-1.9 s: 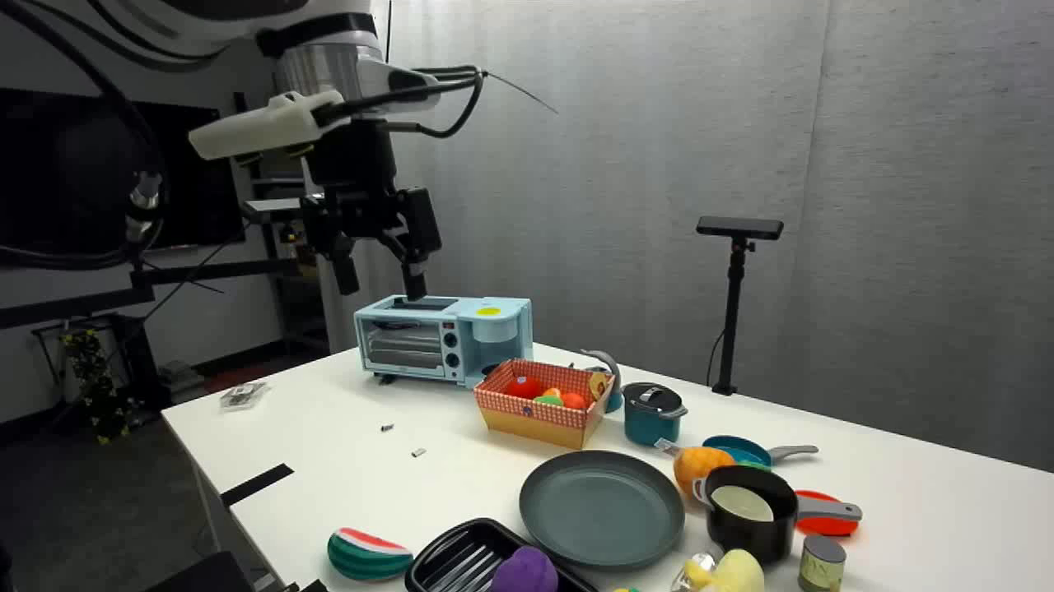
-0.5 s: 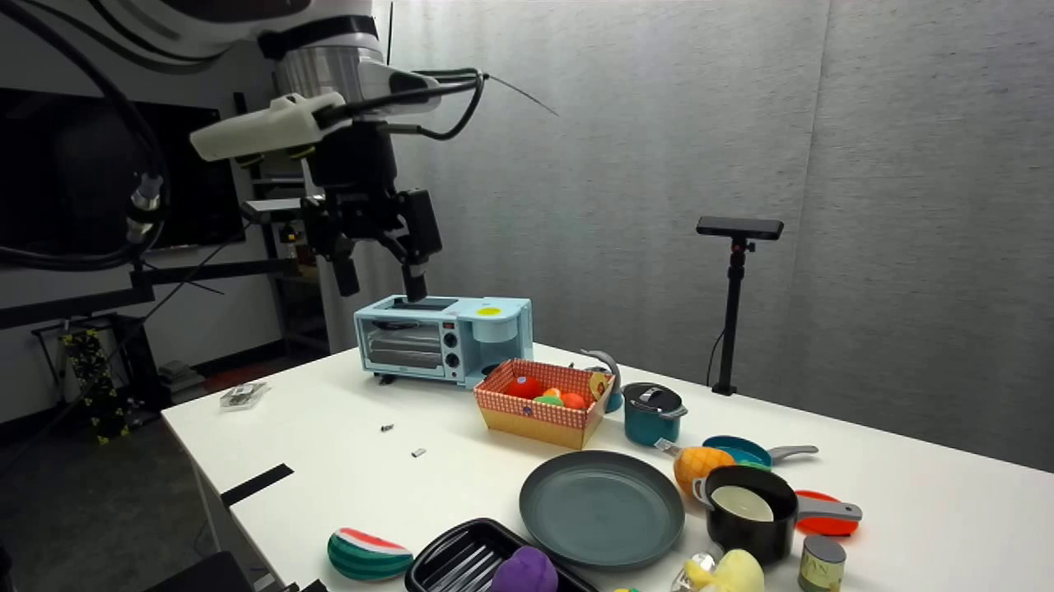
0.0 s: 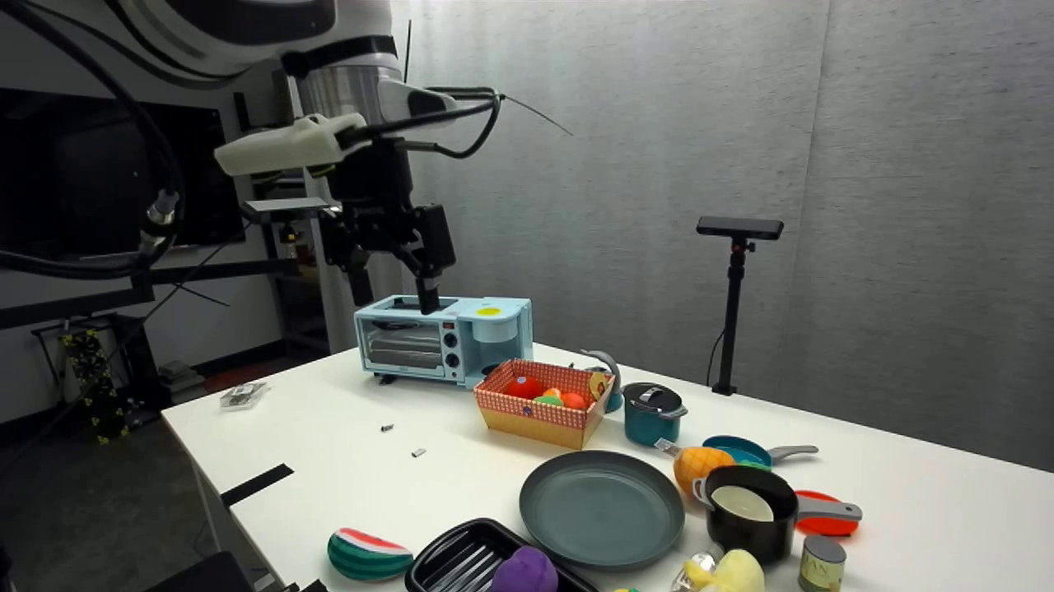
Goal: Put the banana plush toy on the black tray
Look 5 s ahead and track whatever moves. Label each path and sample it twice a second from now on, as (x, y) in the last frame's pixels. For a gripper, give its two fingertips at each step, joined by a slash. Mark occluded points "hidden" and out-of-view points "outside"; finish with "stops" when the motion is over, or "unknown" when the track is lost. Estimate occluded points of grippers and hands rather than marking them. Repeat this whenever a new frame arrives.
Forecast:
gripper: (430, 310)/(369, 304) (486, 337)/(427, 324) (543, 377)/(484, 355) (607, 424)/(549, 393) (652, 471)/(595, 433) (700, 508)/(642, 465) (736, 546)/(674, 499) (756, 577)/(692, 528) (772, 590)/(710, 546) outside/(706, 570) outside/(711, 590)

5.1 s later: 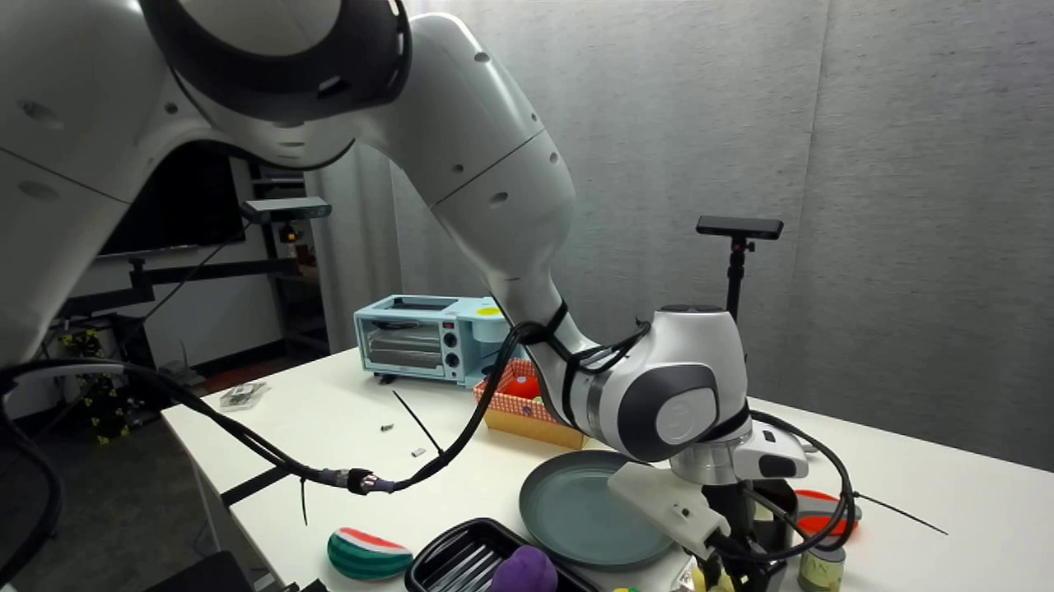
yellow banana plush toy: (726, 582) (725, 578) (671, 521) (633, 457) (608, 419) (604, 410) (600, 401) (577, 394) (536, 390) (492, 389) (470, 398)
silver shaker: (690, 579) (688, 574) (677, 564) stops
gripper: outside outside/(720, 590) (672, 520)/(667, 517) (633, 454)/(628, 451) (605, 414)/(600, 413) (604, 407)/(598, 406) (605, 395)/(599, 394) (581, 391)/(575, 391) (535, 384)/(530, 384) (493, 383)/(488, 384) (469, 391)/(464, 391)

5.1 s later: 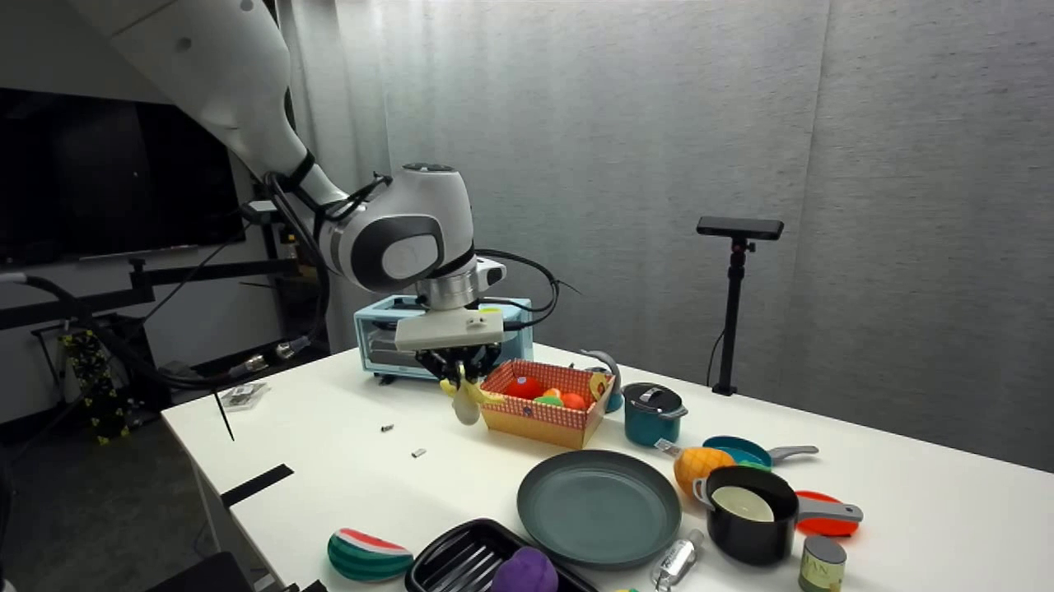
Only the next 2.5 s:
yellow banana plush toy: (468, 400) (471, 432) (468, 470) (464, 509) (466, 564) (463, 577)
gripper: (469, 393)/(464, 394) (472, 426)/(465, 427) (457, 472)/(449, 472) (468, 499)/(461, 498) (487, 546)/(453, 540) (503, 553)/(434, 541)

